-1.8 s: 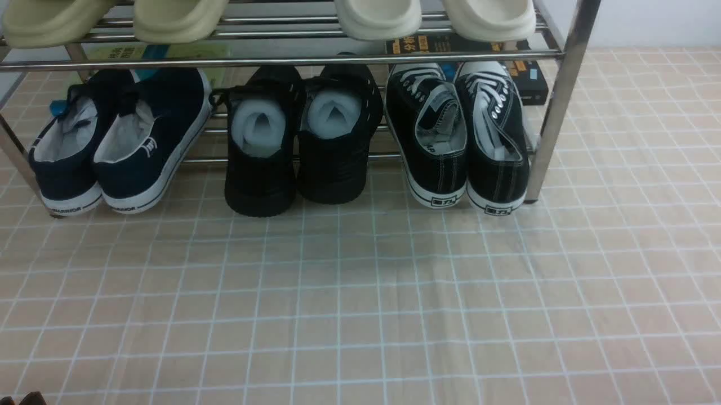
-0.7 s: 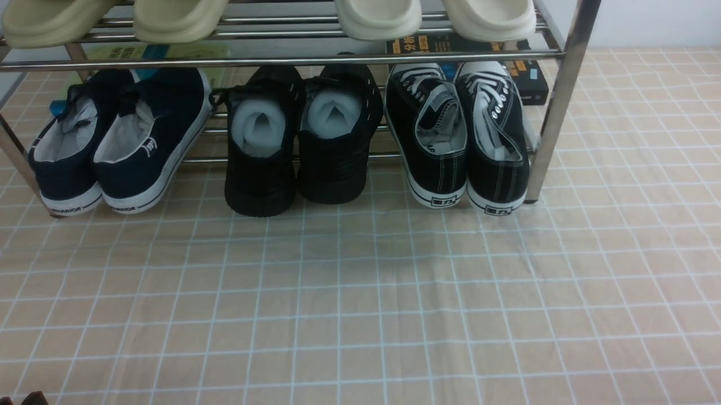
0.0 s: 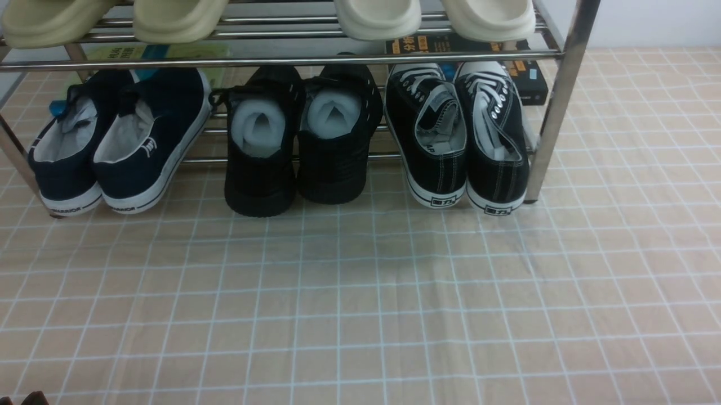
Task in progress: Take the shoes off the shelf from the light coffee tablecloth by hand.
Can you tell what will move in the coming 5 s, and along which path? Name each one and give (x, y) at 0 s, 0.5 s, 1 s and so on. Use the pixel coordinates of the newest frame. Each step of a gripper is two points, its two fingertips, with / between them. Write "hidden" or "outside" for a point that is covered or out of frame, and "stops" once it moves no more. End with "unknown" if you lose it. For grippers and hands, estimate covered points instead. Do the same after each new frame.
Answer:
black canvas sneaker: (428, 133) (428, 133) (428, 133) (428, 133) (428, 133) (428, 133) (441, 143) (474, 136) (498, 180) (475, 274) (463, 276)
robot's right gripper: outside outside outside (505, 259)/(506, 259) (428, 139)/(433, 138) (407, 155)/(434, 148) (428, 153)/(429, 152) (472, 154)/(474, 153) (504, 147)/(506, 146) (461, 295)/(463, 293) (436, 283)/(439, 282)

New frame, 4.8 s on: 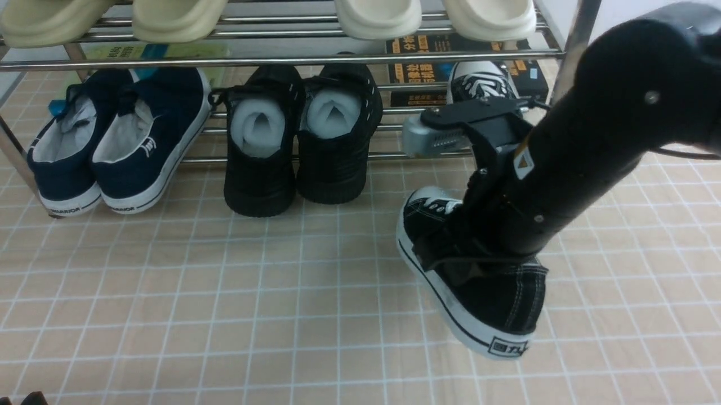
black canvas sneaker: (472, 273) (450, 280) (429, 286) (416, 290) stops
black canvas sneaker: (497, 138) (497, 138) (497, 138) (497, 138) (497, 138) (501, 144) (510, 157) (525, 228) (511, 233) (493, 254) (499, 259)
robot's right gripper: (454, 277)/(456, 276) (422, 282)/(425, 281) (393, 276)/(407, 273) (419, 210)/(430, 207) (479, 157)/(485, 156) (464, 151)/(493, 143) (489, 174)/(491, 174) (517, 248)/(518, 247) (507, 263)/(509, 262) (472, 278)/(480, 274) (483, 292)/(486, 290)

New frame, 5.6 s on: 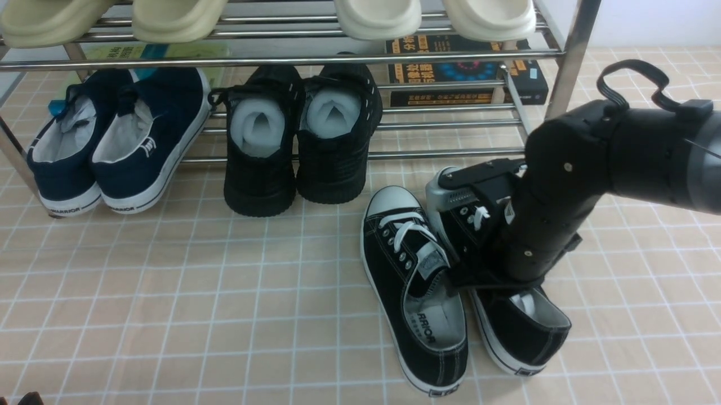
robot's right gripper: (484, 302)/(487, 301) (495, 229)/(519, 219) outside outside outside outside outside outside outside outside outside

